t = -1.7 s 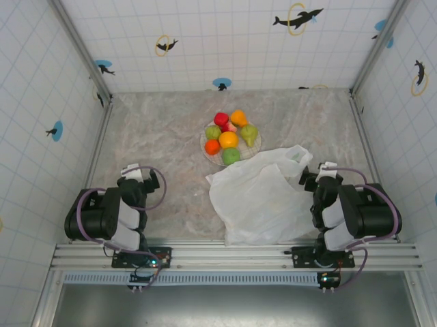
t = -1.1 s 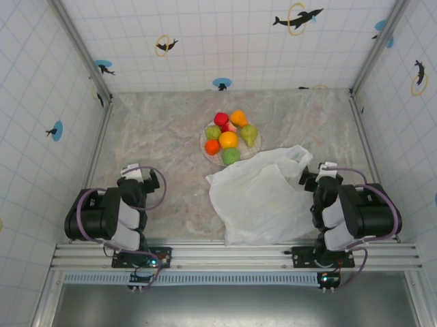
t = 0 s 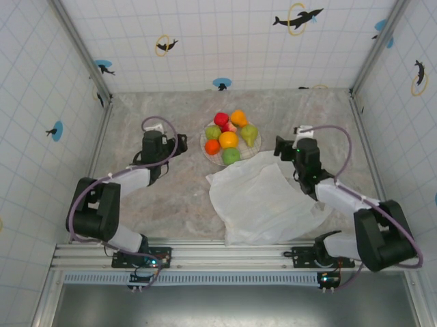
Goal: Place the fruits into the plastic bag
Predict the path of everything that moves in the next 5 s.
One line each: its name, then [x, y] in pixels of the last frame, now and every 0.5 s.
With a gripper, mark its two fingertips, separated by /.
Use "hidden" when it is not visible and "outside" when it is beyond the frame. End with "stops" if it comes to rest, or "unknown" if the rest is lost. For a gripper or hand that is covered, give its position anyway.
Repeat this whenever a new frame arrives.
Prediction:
white plastic bag: [265, 199] [283, 185] [300, 170] [316, 144] [302, 144] [295, 146] [297, 152] [298, 154] [298, 154] [297, 155] [295, 157]
robot's left gripper: [169, 143]/[185, 137] [196, 173]/[213, 170] [198, 179]/[215, 176] [191, 166]/[210, 162] [185, 164]/[204, 159] [180, 161]/[200, 155] [201, 160]/[220, 158] [257, 180]/[273, 197] [279, 186]/[290, 205] [278, 188]/[278, 188] [256, 161]/[256, 161]
robot's right gripper: [278, 137]/[301, 139] [264, 164]/[284, 163] [279, 176]/[279, 176] [323, 109]/[323, 109] [271, 145]/[271, 145] [292, 127]/[292, 127] [306, 139]/[306, 139] [305, 141]/[305, 141] [303, 142]/[303, 142] [308, 146]/[309, 148] [285, 143]/[301, 144]

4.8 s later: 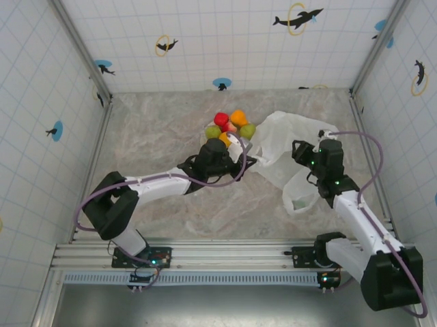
white plastic bag: [296, 157] [294, 157] [294, 157] [301, 155] [307, 155] [306, 161] [305, 161] [304, 161] [304, 161] [303, 161] [301, 164]
green apple: hidden hidden hidden hidden [231, 156] [231, 156] [231, 156] [231, 156] [231, 156] [233, 158] [244, 170]
robot's left gripper: [256, 162]/[256, 162] [255, 157]/[255, 157] [254, 156]/[254, 156] [254, 154]/[254, 154] [257, 136]/[258, 137] [240, 139]/[253, 141] [213, 152]/[231, 153] [221, 154]/[239, 156] [224, 155]/[243, 157] [226, 156]/[240, 158] [230, 183]/[241, 190]
robot's right gripper: [294, 142]/[305, 147] [275, 151]/[300, 145] [293, 155]/[319, 152] [303, 149]/[308, 148] [313, 144]/[313, 144] [313, 146]/[313, 146] [309, 147]/[309, 147] [307, 147]/[307, 147] [306, 144]/[306, 144] [305, 146]/[305, 146] [305, 148]/[305, 148]

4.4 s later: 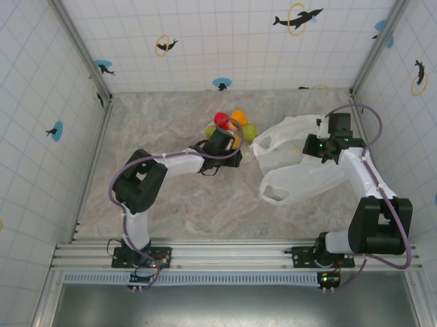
white plastic bag: [303, 161] [301, 163] [300, 166] [295, 167] [290, 168] [290, 167] [292, 167] stops
green apple: [231, 156] [242, 168] [253, 180] [267, 166] [280, 151] hidden hidden hidden hidden hidden hidden
robot's left gripper: [226, 156]/[241, 158] [225, 175]/[238, 180] [249, 178]/[259, 187] [268, 157]/[279, 165] [279, 151]/[291, 158] [277, 157]/[293, 164] [264, 156]/[279, 164] [242, 164]/[256, 174] [199, 149]/[218, 150] [203, 145]/[219, 146] [205, 145]/[220, 147]
robot's right gripper: [305, 146]/[305, 146] [307, 148]/[307, 148] [299, 148]/[299, 148] [290, 153]/[290, 153] [285, 150]/[285, 150] [287, 150]/[287, 150] [294, 158]/[294, 158] [297, 155]/[297, 155] [293, 157]/[293, 157] stops

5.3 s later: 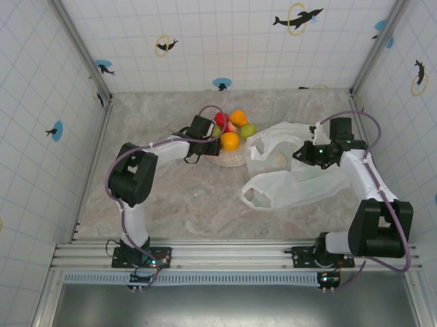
small dark orange tangerine: [213, 147] hidden hidden [265, 168] [270, 160] [274, 157] hidden [285, 162] stops
robot's left gripper: [206, 146]/[220, 148] [203, 150]/[215, 152] [221, 169]/[231, 172] [260, 171]/[268, 177] [266, 156]/[276, 160] [275, 158]/[287, 160] [278, 157]/[293, 161] [264, 160]/[278, 165] [239, 163]/[253, 171] [203, 145]/[221, 147] [192, 133]/[210, 129]
robot's right gripper: [293, 155]/[293, 155] [293, 155]/[293, 155] [291, 154]/[291, 154] [286, 149]/[286, 149] [280, 155]/[280, 155] [279, 156]/[279, 156] [281, 155]/[281, 155] [287, 156]/[287, 156] stops

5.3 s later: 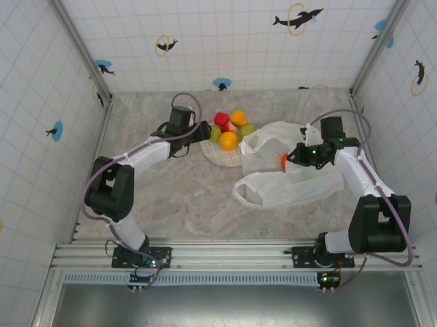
green pear: [213, 134] [213, 134] [213, 134] [213, 134] [208, 134] [202, 134] [236, 166] [263, 162] [274, 152] hidden [282, 158]
robot's left gripper: [193, 133]/[210, 129] [197, 128]/[212, 122] [203, 134]/[217, 128] [208, 136]/[221, 131] [208, 137]/[220, 132] [197, 139]/[209, 135] [230, 172]/[241, 174] [260, 164]/[271, 167] [272, 156]/[283, 157] [279, 157]/[293, 158] [269, 162]/[283, 162]

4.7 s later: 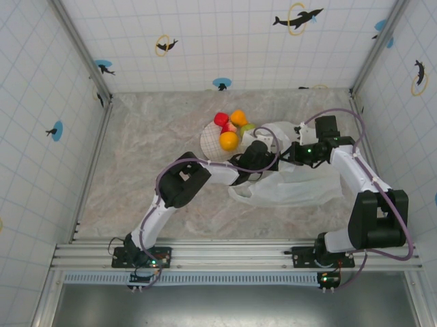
robot's left gripper: [279, 158]/[293, 159] [259, 158]/[273, 160] [236, 167]/[250, 170] [252, 173]/[255, 173] [270, 168]/[270, 168] [258, 169]/[263, 172] [227, 157]/[238, 163] [212, 138]/[229, 137] [218, 140]/[237, 138] [223, 142]/[238, 139] [219, 144]/[234, 141]
robot's right gripper: [280, 158]/[280, 158] [284, 157]/[284, 157] [286, 155]/[286, 155] [287, 154]/[287, 154] [307, 136]/[307, 136] [307, 137]/[307, 137] [304, 138]/[304, 138] [302, 138]/[302, 138] stops

